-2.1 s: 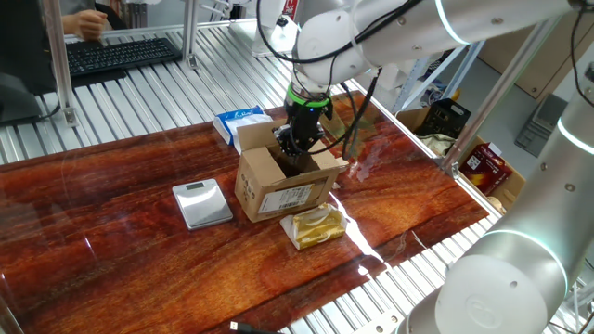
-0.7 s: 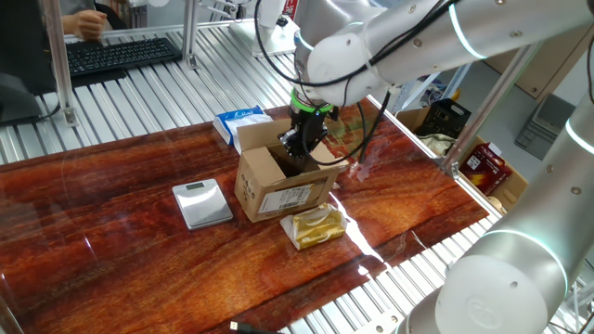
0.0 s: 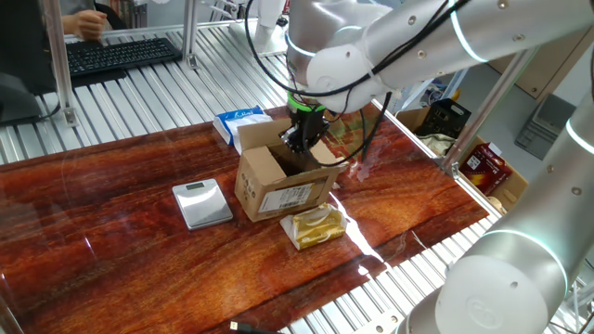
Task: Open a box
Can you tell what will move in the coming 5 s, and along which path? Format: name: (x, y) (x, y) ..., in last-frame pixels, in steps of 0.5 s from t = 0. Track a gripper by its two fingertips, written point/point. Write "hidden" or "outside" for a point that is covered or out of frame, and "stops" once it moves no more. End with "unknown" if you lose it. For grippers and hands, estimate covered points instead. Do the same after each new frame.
gripper: (302, 156)/(302, 156) (307, 149)/(307, 149) (310, 145)/(310, 145) (313, 140)/(313, 140) (318, 135)/(318, 135) (322, 132)/(322, 132) (326, 134)/(326, 134) stops

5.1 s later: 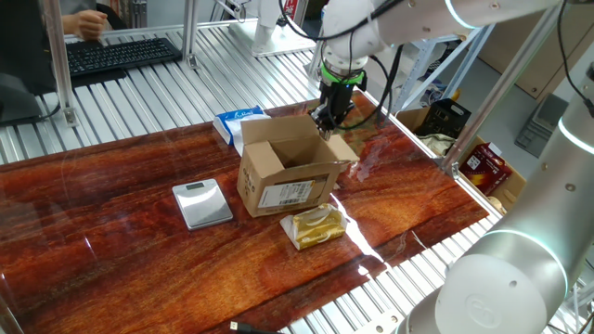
gripper: (325, 137)/(325, 137) (325, 135)/(325, 135) (322, 135)/(322, 135) (316, 142)/(316, 142) (308, 149)/(308, 149) (302, 157)/(302, 157) (295, 165)/(295, 165) stops

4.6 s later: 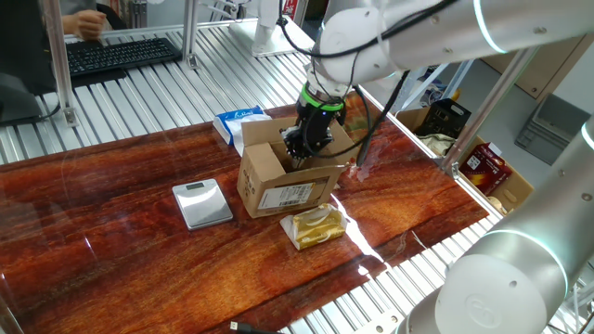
gripper: (294, 165)/(294, 165) (293, 165)/(293, 165) (294, 165)/(294, 165) (294, 165)/(294, 165) (294, 165)/(294, 165) (290, 170)/(290, 170) (283, 175)/(283, 175) (278, 177)/(278, 177) (277, 177)/(277, 177) (276, 174)/(276, 174) (273, 169)/(273, 169)

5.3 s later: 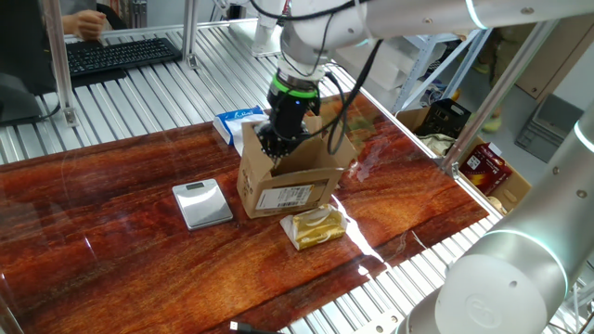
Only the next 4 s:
gripper: (269, 166)/(269, 166) (263, 163)/(263, 163) (252, 166)/(252, 166) (240, 172)/(240, 172) (236, 178)/(236, 178) (235, 181)/(235, 181) (234, 181)/(234, 181) (235, 179)/(235, 179) (241, 171)/(241, 171)

